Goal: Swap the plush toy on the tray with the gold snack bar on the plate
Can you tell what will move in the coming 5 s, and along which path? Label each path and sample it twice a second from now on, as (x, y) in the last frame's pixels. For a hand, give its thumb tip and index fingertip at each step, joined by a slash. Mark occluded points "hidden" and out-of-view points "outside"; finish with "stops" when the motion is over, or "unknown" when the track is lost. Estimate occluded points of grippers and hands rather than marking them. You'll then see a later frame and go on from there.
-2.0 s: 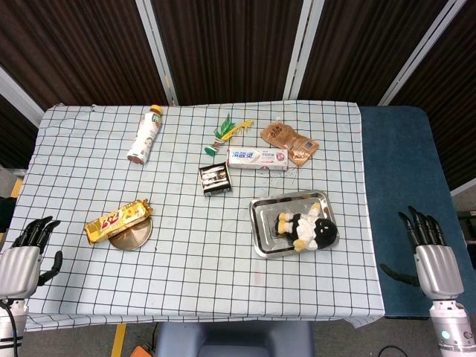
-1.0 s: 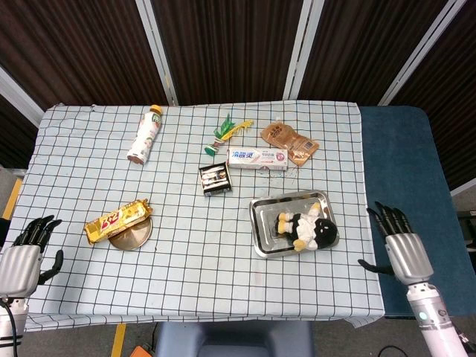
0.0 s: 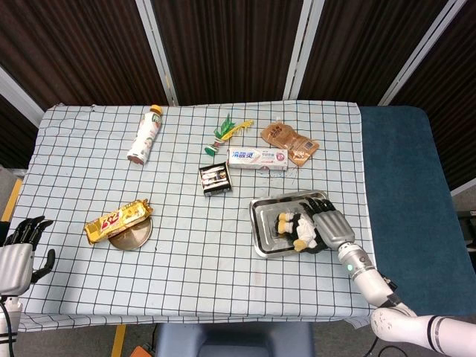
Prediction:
black and white plush toy: (307, 229) (305, 228) (283, 223) (235, 214) (211, 214) (206, 217) stops
left robot hand: (52, 249)/(53, 222) (50, 249)/(51, 222) (48, 249)/(49, 222) (46, 249)/(47, 223) (47, 250)/(49, 224) (51, 250)/(52, 225) (61, 253)/(63, 225) (85, 251)/(86, 217) (121, 244)/(124, 211) (134, 238)/(136, 205) (132, 234)/(133, 201)
right robot hand: (306, 250)/(300, 203) (306, 248)/(299, 205) (287, 242)/(277, 204) (241, 229)/(228, 195) (221, 228)/(203, 193) (240, 235)/(222, 191) (334, 247)/(332, 197) (383, 249)/(401, 199) (381, 254)/(400, 203) (379, 257)/(397, 205) (376, 258)/(393, 206)

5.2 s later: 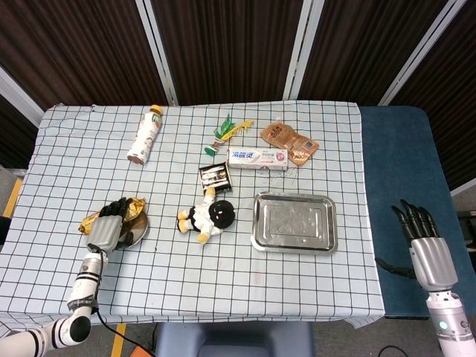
black and white plush toy: (207, 217) (207, 217) (207, 217) (207, 217) (207, 217) (207, 217) (207, 217) (207, 217) (207, 215) (204, 212) (178, 216)
gold snack bar: (112, 217) (112, 220) (138, 233) (180, 259) (201, 268) (202, 266) stops
round steel plate: (126, 227) (131, 237) stops
left robot hand: (131, 234)/(131, 200) (127, 222)/(126, 200) (150, 237)/(154, 215) (190, 266)/(198, 243) (212, 275)/(222, 253) (207, 269)/(217, 240) (198, 254)/(209, 220) (197, 236)/(207, 202) (200, 230)/(209, 198) (196, 226)/(202, 196) (170, 230)/(175, 203)
right robot hand: (376, 259)/(392, 207) (373, 261)/(390, 209) (376, 261)/(394, 208) (383, 260)/(406, 207) (387, 261)/(413, 207) (386, 262)/(411, 208) (383, 264)/(405, 209) (380, 266)/(400, 211) stops

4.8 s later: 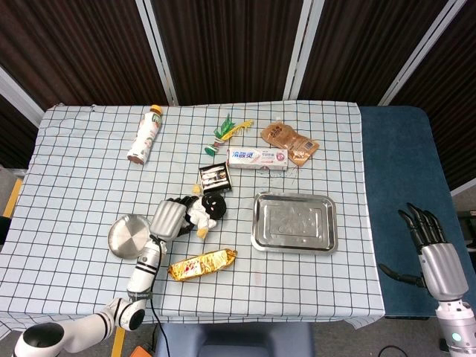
black and white plush toy: (200, 212) (146, 221) (124, 226) (122, 224) (123, 229) stops
gold snack bar: (202, 265) (202, 265) (202, 265) (202, 265) (202, 265) (202, 265) (202, 265) (202, 265) (203, 264) (213, 255) (259, 230)
left robot hand: (193, 225)/(197, 199) (137, 236)/(141, 209) (116, 242)/(119, 213) (110, 239)/(113, 208) (104, 235)/(105, 201) (79, 254)/(79, 218) (66, 254)/(63, 219) (64, 255)/(61, 219) (59, 254)/(55, 218) (60, 254)/(57, 218) (65, 255)/(62, 220)
right robot hand: (379, 265)/(399, 211) (379, 264)/(399, 211) (379, 264)/(399, 210) (379, 264)/(398, 210) (378, 265)/(397, 211) (364, 271)/(371, 217) (305, 271)/(286, 222) (255, 279)/(230, 235) (230, 280)/(210, 244) (236, 266)/(225, 238) (274, 245)/(269, 218)

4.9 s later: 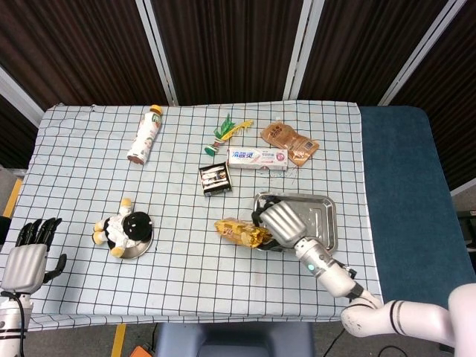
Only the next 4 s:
gold snack bar: (243, 233) (309, 222) (326, 217) (332, 219) (322, 224) (314, 222) stops
rectangular steel tray: (295, 222) (303, 222) stops
left robot hand: (64, 254)/(61, 219) (68, 256)/(66, 220) (70, 257)/(68, 222) (72, 258)/(71, 222) (73, 259)/(71, 223) (71, 258)/(70, 223) (65, 256)/(62, 220) stops
right robot hand: (262, 247)/(254, 219) (312, 237)/(317, 213) (326, 231)/(334, 208) (331, 231)/(340, 210) (321, 237)/(326, 213) (327, 242)/(327, 193) (361, 244)/(374, 193) (377, 252)/(395, 201) (390, 258)/(411, 208)

